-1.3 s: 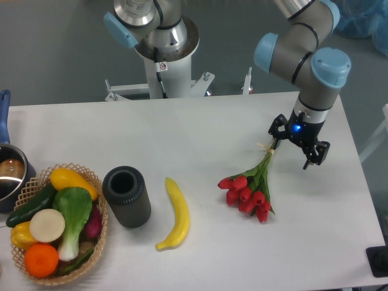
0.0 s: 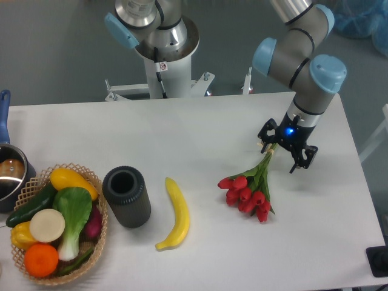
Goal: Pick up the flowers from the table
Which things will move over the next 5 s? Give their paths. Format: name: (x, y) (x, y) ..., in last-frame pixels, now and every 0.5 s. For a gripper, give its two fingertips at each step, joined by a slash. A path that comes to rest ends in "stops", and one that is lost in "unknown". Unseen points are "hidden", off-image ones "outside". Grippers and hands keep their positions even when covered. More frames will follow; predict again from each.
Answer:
bouquet of red tulips: (251, 187) (251, 187) (251, 187) (251, 187) (250, 186) (248, 185) (247, 184) (248, 181) (252, 176) (258, 167) (253, 151)
gripper: (291, 170)/(264, 152) (278, 170)/(253, 151) (274, 175)/(250, 156) (271, 178)/(247, 159) (265, 178)/(246, 162) (262, 177)/(247, 164) (261, 174)/(250, 165) (259, 172)/(251, 166) (264, 165)/(255, 159) (269, 161)/(257, 155) (254, 154)/(240, 146)

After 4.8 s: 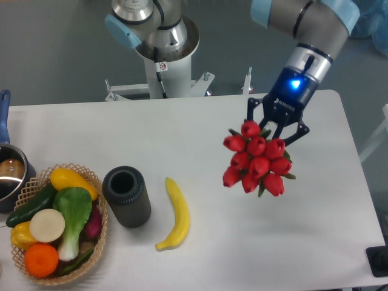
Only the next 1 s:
bouquet of red tulips: (258, 156) (243, 141) (250, 137)
gripper: (262, 158)/(249, 151) (240, 155)/(226, 145) (243, 153)/(229, 143)

